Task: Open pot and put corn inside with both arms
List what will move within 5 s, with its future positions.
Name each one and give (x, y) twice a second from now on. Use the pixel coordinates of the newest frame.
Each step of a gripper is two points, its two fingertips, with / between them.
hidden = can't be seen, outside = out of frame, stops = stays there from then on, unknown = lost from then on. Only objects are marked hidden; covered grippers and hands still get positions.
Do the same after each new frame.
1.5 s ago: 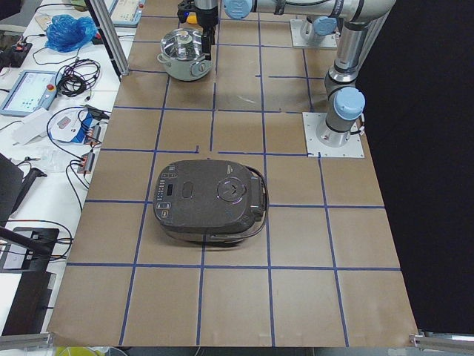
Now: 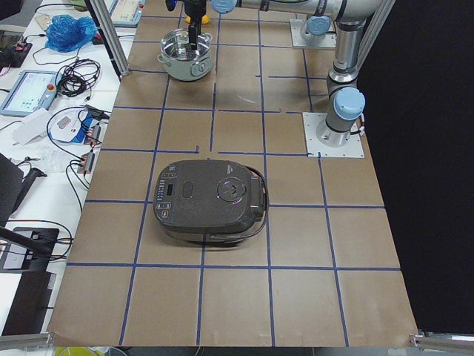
glass pot lid: (185, 44) (185, 44) (185, 44) (185, 44) (185, 43) (186, 41) (185, 41) (179, 58) (176, 87) (179, 114) (180, 123)
yellow corn cob: (198, 19) (198, 19) (198, 19) (198, 19) (198, 19) (198, 19) (196, 8) hidden hidden hidden hidden
left gripper: (193, 50)/(194, 44) (186, 43)/(187, 38) (179, 36)/(179, 32) (182, 40)/(183, 35) (182, 37)/(183, 33) (183, 34)/(183, 31) (180, 34)/(181, 31) (175, 50)/(175, 47) (172, 79)/(173, 76) (176, 109)/(176, 105) (179, 112)/(179, 107)
right gripper: outside outside outside (199, 18)/(199, 13) (199, 19)/(199, 14) (199, 21)/(199, 16) (198, 11)/(198, 7) outside outside (189, 49)/(189, 44) outside

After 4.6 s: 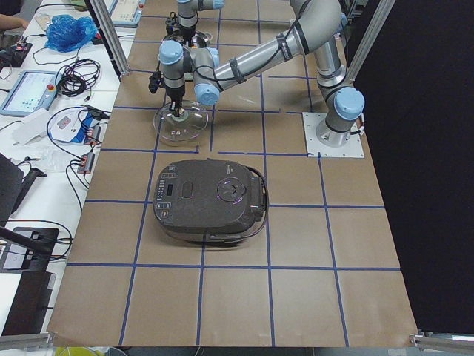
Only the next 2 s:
left gripper: (177, 116)/(177, 113) (179, 110)/(179, 106) (181, 104)/(182, 98) (186, 93)/(187, 88) (202, 67)/(202, 61)

